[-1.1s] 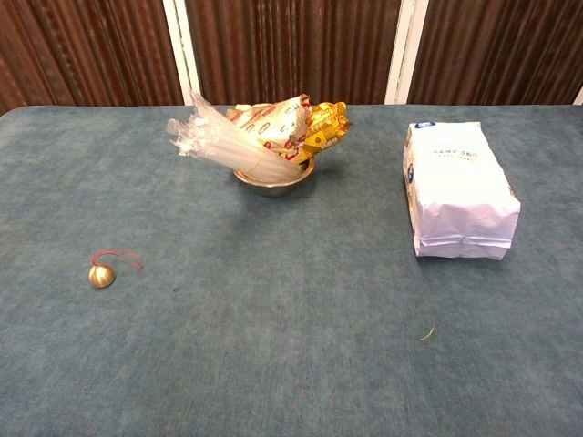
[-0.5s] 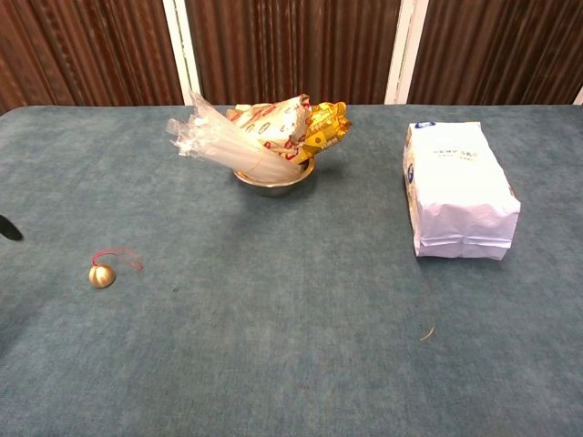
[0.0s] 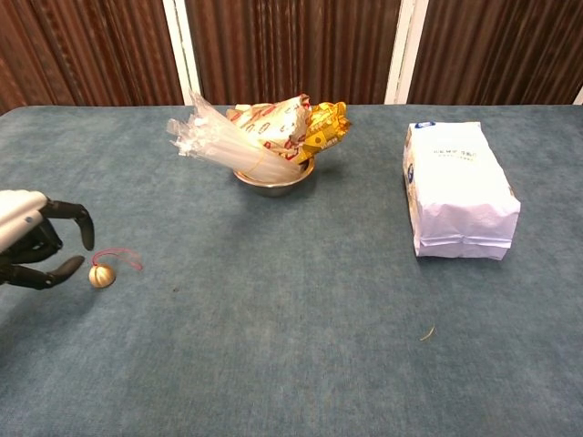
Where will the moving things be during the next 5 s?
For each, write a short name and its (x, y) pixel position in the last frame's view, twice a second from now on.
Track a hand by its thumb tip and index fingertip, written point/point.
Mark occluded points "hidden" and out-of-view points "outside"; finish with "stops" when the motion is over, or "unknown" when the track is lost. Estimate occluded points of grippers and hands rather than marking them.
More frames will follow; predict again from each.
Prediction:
small golden bell with red string: (102, 275) (102, 275) (102, 275) (102, 275) (102, 275) (102, 275) (102, 275) (103, 277) (102, 275) (99, 265) (95, 242)
left robot hand: (82, 259)/(89, 248) (94, 269)/(103, 257) (97, 271)/(103, 260) (97, 271)/(100, 263) (96, 270)/(99, 263) (96, 270)/(99, 261) (97, 270)/(102, 262) (97, 270)/(100, 264) (97, 269)/(99, 262) (92, 260)/(94, 254) (87, 237)/(89, 230)

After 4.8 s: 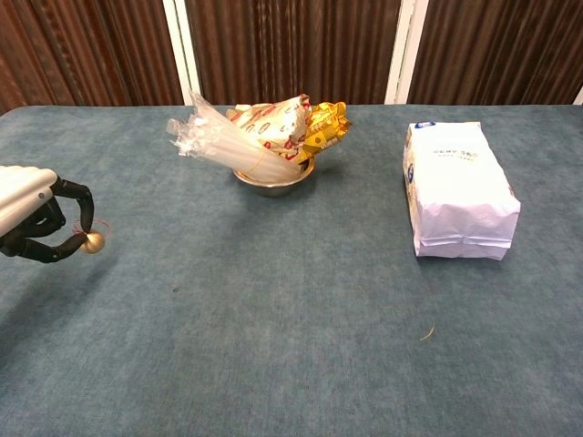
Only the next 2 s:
small golden bell with red string: (92, 241) (100, 242) (104, 257) (107, 270) (108, 272)
left robot hand: (84, 237)/(86, 229) (92, 237)/(93, 230) (97, 253)/(98, 246) (99, 263)/(112, 244) (20, 213)/(46, 183)

